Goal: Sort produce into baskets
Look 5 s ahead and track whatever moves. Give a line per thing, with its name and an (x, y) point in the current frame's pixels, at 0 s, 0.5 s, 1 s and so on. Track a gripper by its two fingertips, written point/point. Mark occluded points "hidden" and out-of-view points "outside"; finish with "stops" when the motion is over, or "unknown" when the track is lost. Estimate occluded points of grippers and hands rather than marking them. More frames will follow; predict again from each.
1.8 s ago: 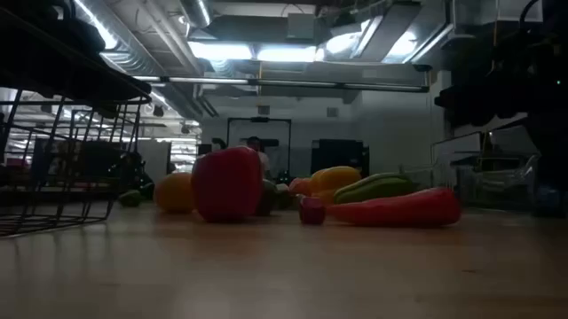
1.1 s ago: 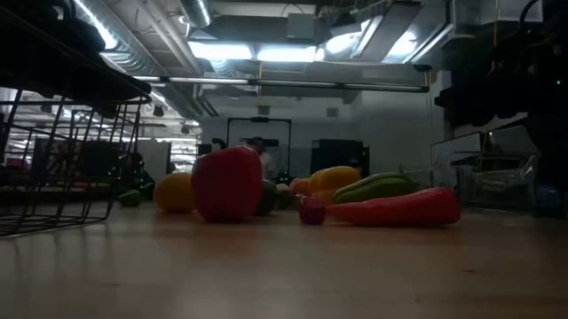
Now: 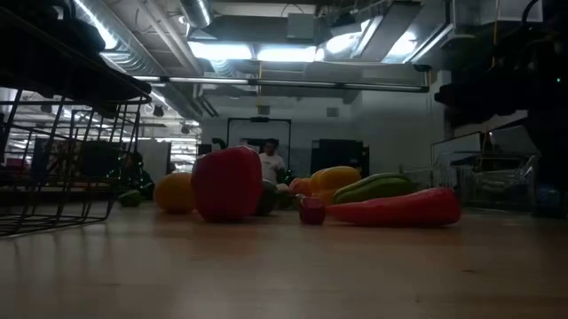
robot's right gripper: (439, 92)/(434, 98) (439, 89)/(434, 96) (440, 92)/(432, 109) (456, 67)/(442, 93) (476, 70)/(461, 96) (535, 143)/(522, 155) outside/(558, 171) outside/(566, 172) outside outside outside

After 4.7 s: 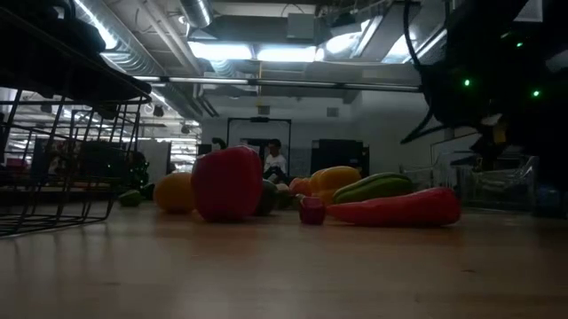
dark avocado: hidden hidden hidden hidden hidden (447, 120) (443, 133) (441, 155) (439, 179) (436, 189) (435, 192)
robot's right gripper: outside outside outside outside/(563, 181) (482, 123)/(466, 120) (448, 121)/(439, 119) (442, 133)/(442, 129) (436, 155)/(442, 152) (434, 177)/(441, 174) (431, 181)/(438, 177) (450, 176)/(453, 167)

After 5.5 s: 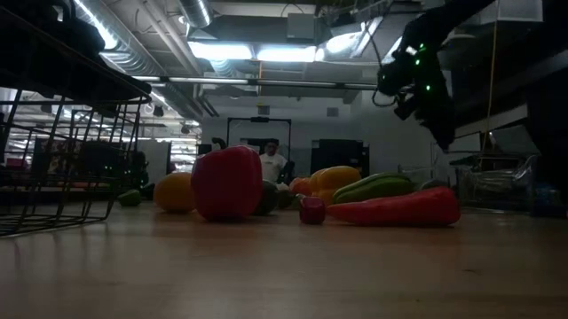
long dark eggplant: hidden hidden hidden hidden hidden hidden hidden (380, 128) (407, 120) (458, 152) (455, 161)
robot's right gripper: (444, 149)/(451, 142) (397, 127)/(406, 139) (373, 117)/(377, 130) (372, 163)/(380, 172) (378, 191)/(389, 195) (387, 204)/(395, 206) (379, 189)/(383, 191) (371, 141)/(374, 145) (406, 121)/(411, 123) (452, 154)/(461, 153) (449, 164)/(459, 162)

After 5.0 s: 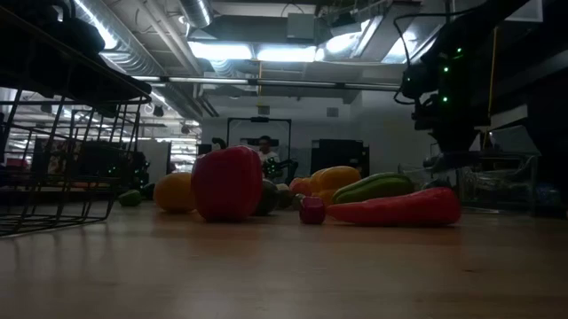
long dark eggplant: (455, 161) (458, 170) (461, 175) (468, 185) (470, 189) stops
robot's right gripper: (449, 164)/(459, 162) (454, 173)/(462, 170) (453, 174)/(462, 170) (450, 175)/(466, 168) (417, 136)/(436, 136) (383, 124)/(397, 129) (371, 153)/(377, 156) (365, 186)/(370, 186) (363, 198)/(368, 196) (360, 202)/(362, 201) (364, 202)/(365, 201)

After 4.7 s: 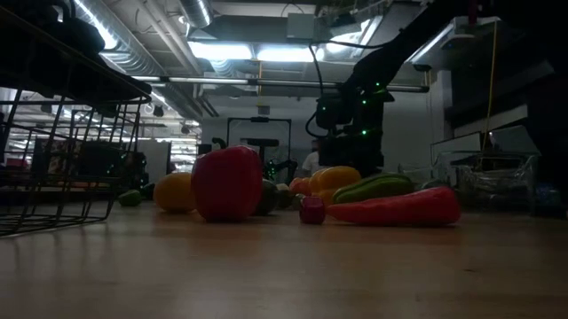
small green vegetable: hidden hidden (397, 136) (415, 149) (435, 165) (438, 173) hidden hidden hidden hidden hidden
robot's right gripper: (361, 202)/(362, 201) (368, 193)/(368, 193) (383, 141)/(384, 142) (419, 150)/(421, 150) (433, 165)/(436, 165) (437, 170)/(441, 169) (431, 170)/(441, 169) (408, 152)/(417, 153) (372, 131)/(377, 135) (345, 117)/(345, 120) (330, 111)/(328, 115)

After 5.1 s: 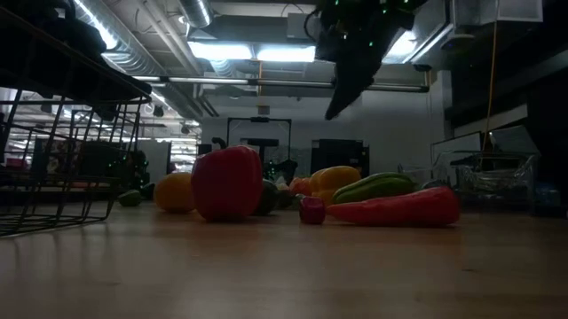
yellow bell pepper: (335, 187) (335, 187) (335, 187) (341, 186) (366, 167) (395, 144) (432, 136) (477, 156) (482, 171) (487, 186) (487, 191)
robot's right gripper: (329, 118)/(328, 121) (341, 136)/(326, 141) (343, 169)/(325, 171) (351, 181)/(332, 185) (363, 170)/(348, 174) (388, 134)/(378, 138) (434, 125)/(427, 130) (476, 148)/(470, 154) (484, 173)/(479, 179) (482, 173)/(474, 180) (466, 146)/(463, 159)

